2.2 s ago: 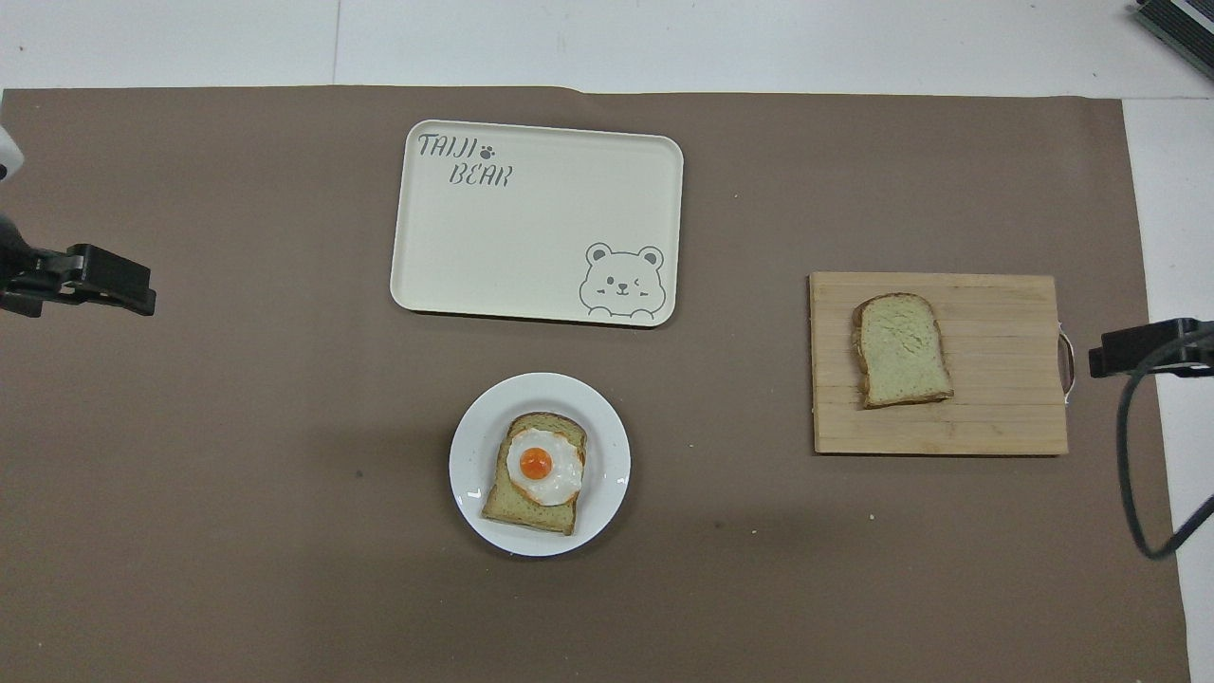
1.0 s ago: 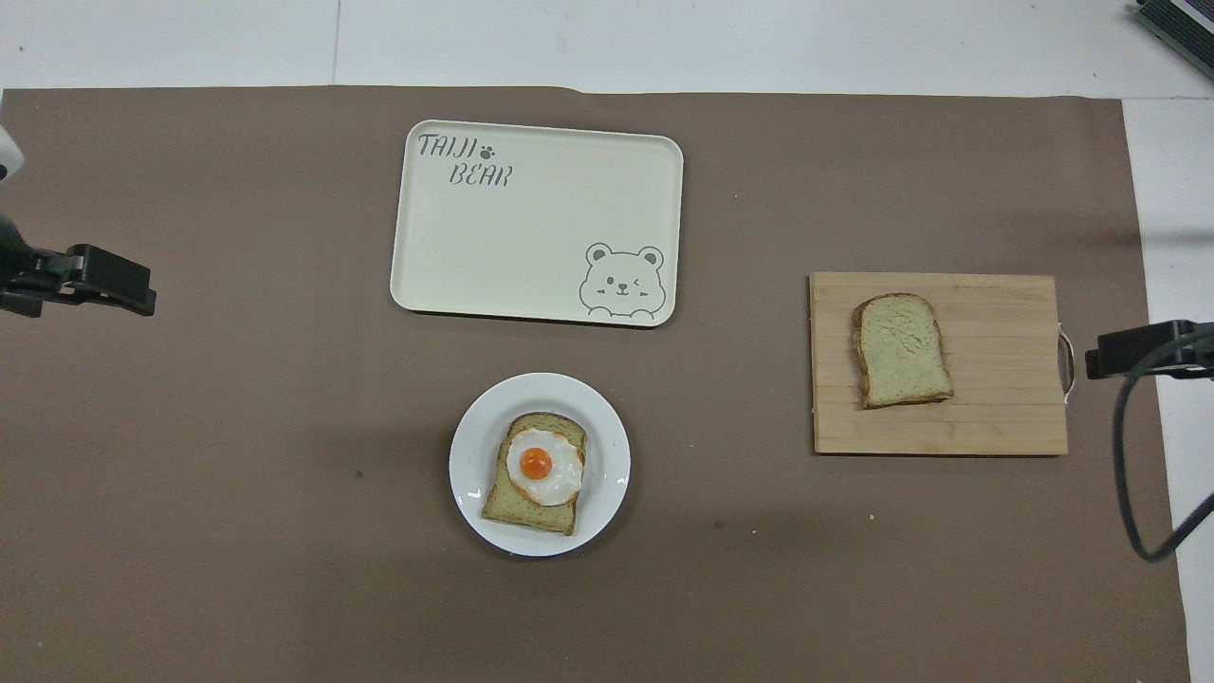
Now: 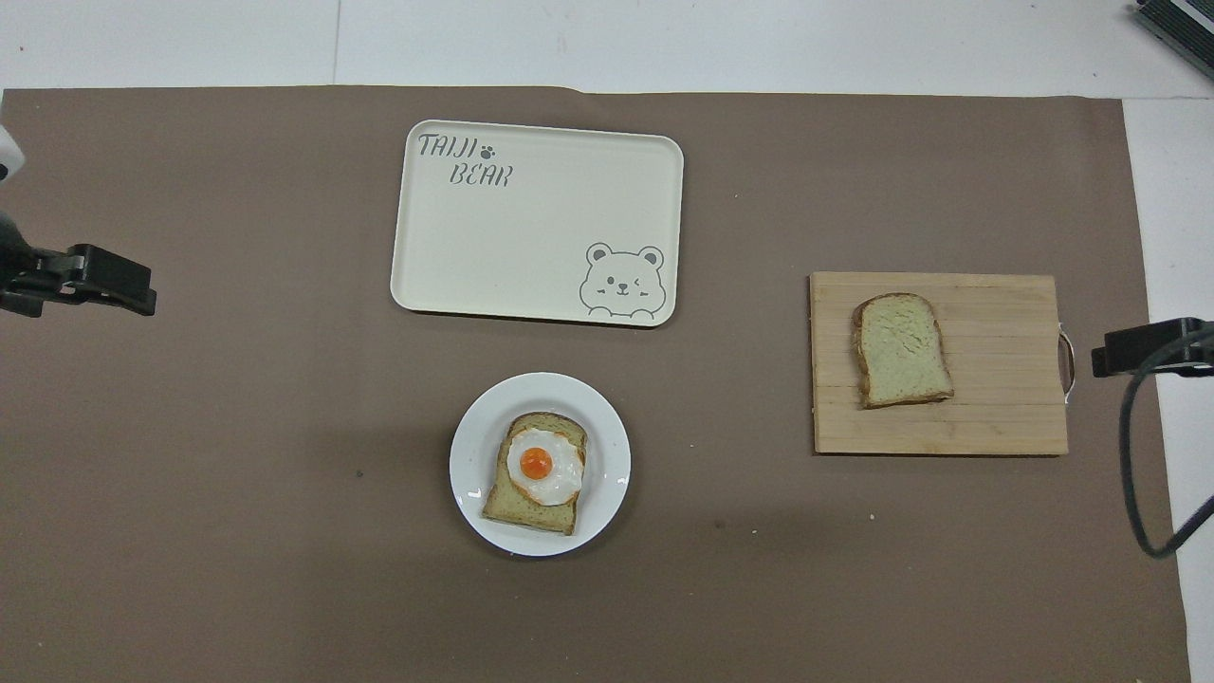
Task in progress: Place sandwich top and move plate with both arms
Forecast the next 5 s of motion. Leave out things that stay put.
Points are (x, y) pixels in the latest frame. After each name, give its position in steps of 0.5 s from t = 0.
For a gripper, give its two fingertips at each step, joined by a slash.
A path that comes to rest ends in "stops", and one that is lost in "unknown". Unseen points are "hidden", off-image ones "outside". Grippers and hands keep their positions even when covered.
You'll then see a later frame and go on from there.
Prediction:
robot's right gripper: outside/(1103, 363) outside/(1103, 363) outside/(1103, 363) outside/(1103, 363) outside/(1103, 363) outside/(1115, 366) (1160, 331)/(1056, 327) (1051, 301)/(972, 299) (987, 312)/(921, 309) (972, 343)/(915, 341) (948, 350)/(904, 349)

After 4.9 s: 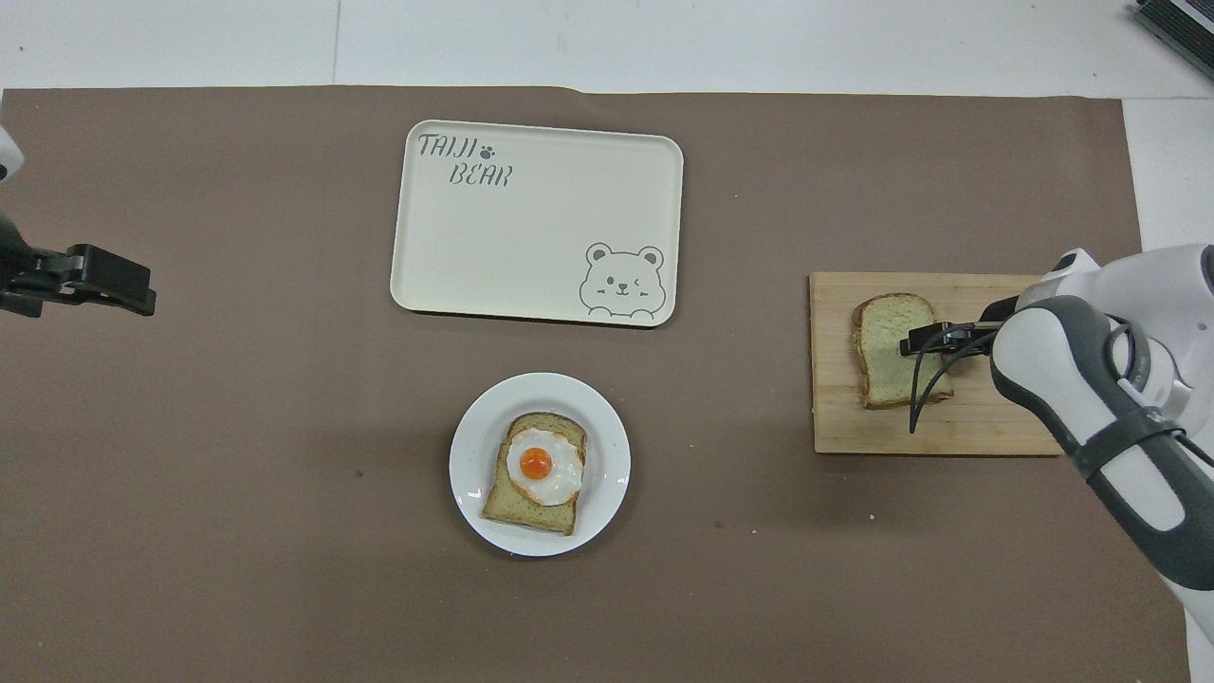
plain bread slice: (903, 349) (901, 349) (899, 347) (902, 343) (910, 332) (797, 331) (547, 370) (463, 422) (478, 449) (492, 463) (500, 467)
robot's right gripper: (958, 349)/(904, 348) (909, 351)/(897, 350) (896, 348)/(896, 348) (905, 333)/(905, 333) (924, 319)/(924, 319) (747, 330)/(747, 330) (519, 370)/(519, 370) (425, 428)/(425, 428) (468, 452)/(468, 452) (488, 470)/(486, 470) (536, 431)/(491, 426)

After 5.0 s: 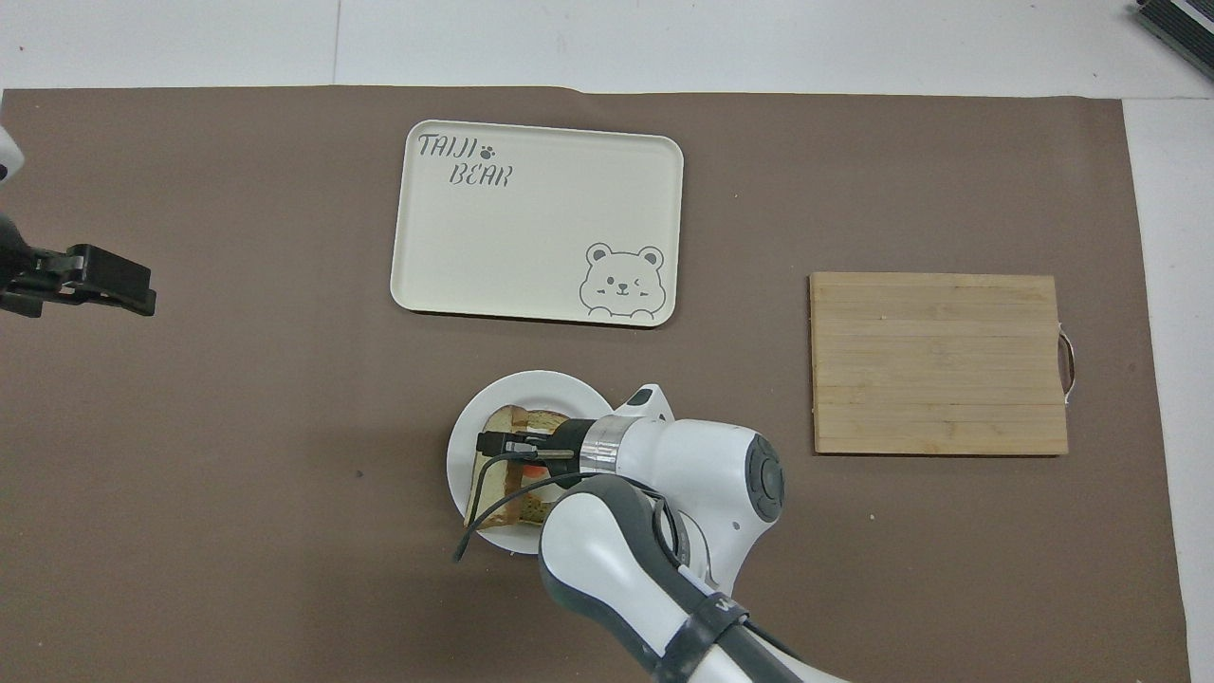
plain bread slice: (499, 467) (512, 471) (512, 471) (512, 471) (512, 471) (512, 471) (512, 471) (512, 471) (513, 471) (532, 476) (548, 481)
bread slice with fried egg: (533, 471) (533, 471) (533, 471) (533, 471) (533, 471) (533, 471) (533, 471) (533, 471) (534, 471) (549, 473) (560, 475)
robot's left gripper: (143, 304)/(37, 307) (143, 304)/(37, 307) (157, 307)/(54, 310) (251, 348)/(170, 348) (350, 381)/(284, 384) (430, 431)/(368, 426) (463, 460)/(406, 449) (461, 464)/(411, 454) (470, 468)/(421, 458) (495, 481)/(451, 472) (496, 477)/(455, 470)
robot's right gripper: (531, 434)/(488, 430) (604, 366)/(543, 371) (712, 301)/(651, 307) (807, 269)/(744, 285) (874, 268)/(799, 280) (984, 272)/(894, 274) (1118, 285)/(1011, 280) (1207, 313)/(1090, 305) (1190, 349)/(1075, 340) stops

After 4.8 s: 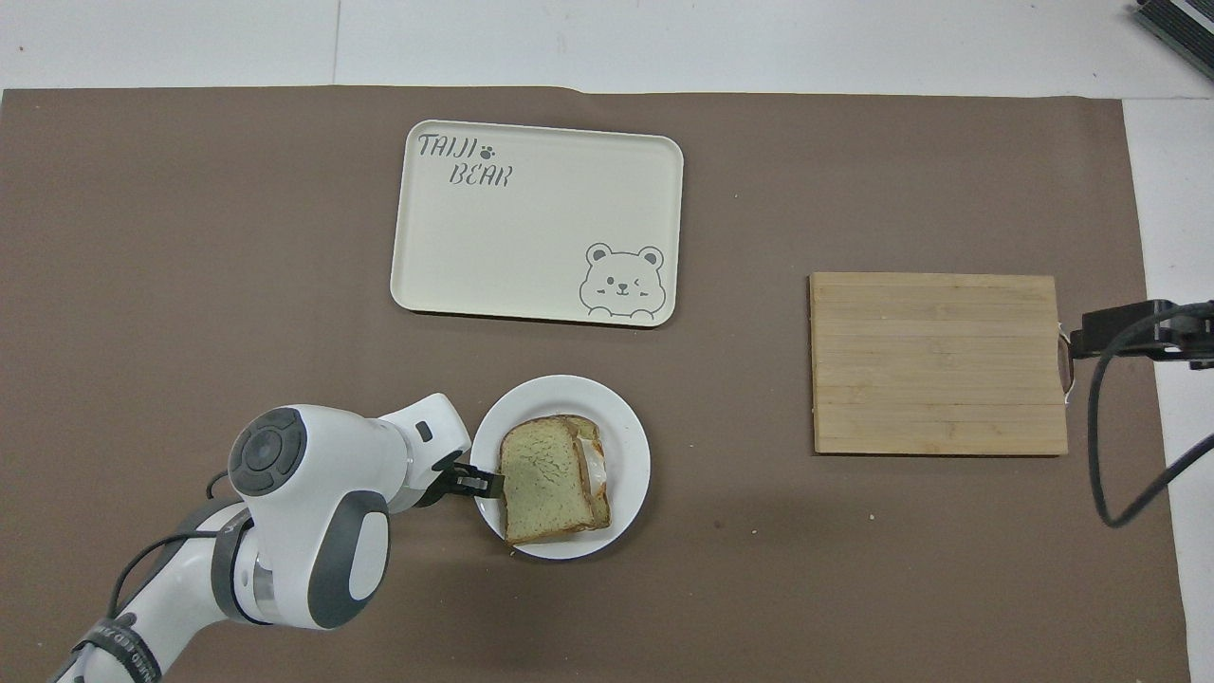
plain bread slice: (544, 480) (554, 482) (560, 484) (556, 488) (531, 477) (504, 440) (473, 371) (468, 297) (474, 270) (526, 259) (552, 255)
white round plate: (560, 467) (560, 467) (560, 467) (559, 469) (536, 457) (506, 422) (478, 354) (472, 282) (477, 255) (531, 245) (561, 243)
bread slice with fried egg: (560, 474) (562, 476) (563, 476) (561, 478) (535, 467) (506, 433) (476, 365) (471, 295) (477, 268) (529, 258) (556, 256)
robot's left gripper: (494, 480)/(453, 473) (506, 476)/(470, 467) (506, 480)/(478, 472) (512, 479)/(504, 477) (481, 462)/(477, 461) (439, 412)/(435, 412) (412, 350)/(409, 350) (407, 285)/(404, 286) (423, 246)/(420, 248) (495, 238)/(492, 239) (493, 241)/(475, 244)

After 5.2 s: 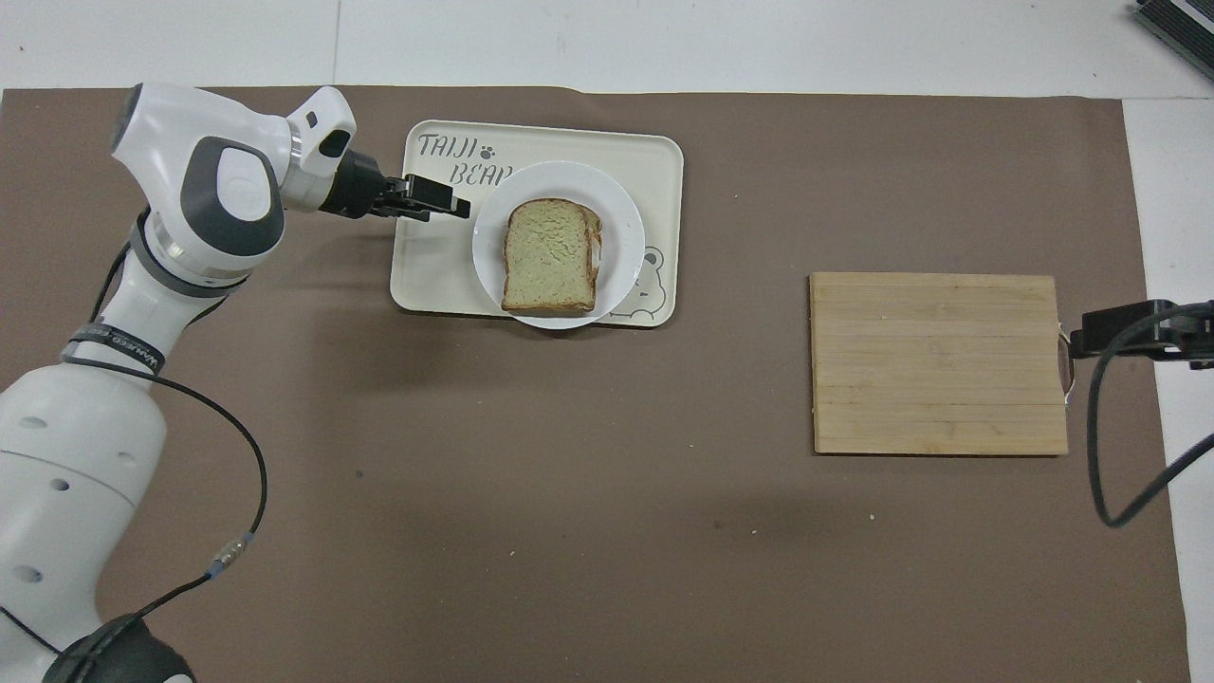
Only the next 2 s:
robot's left gripper: (463, 212)/(428, 216) (360, 196)/(296, 194) (244, 210)/(154, 210) (141, 286)/(30, 284) (148, 323)/(39, 320)

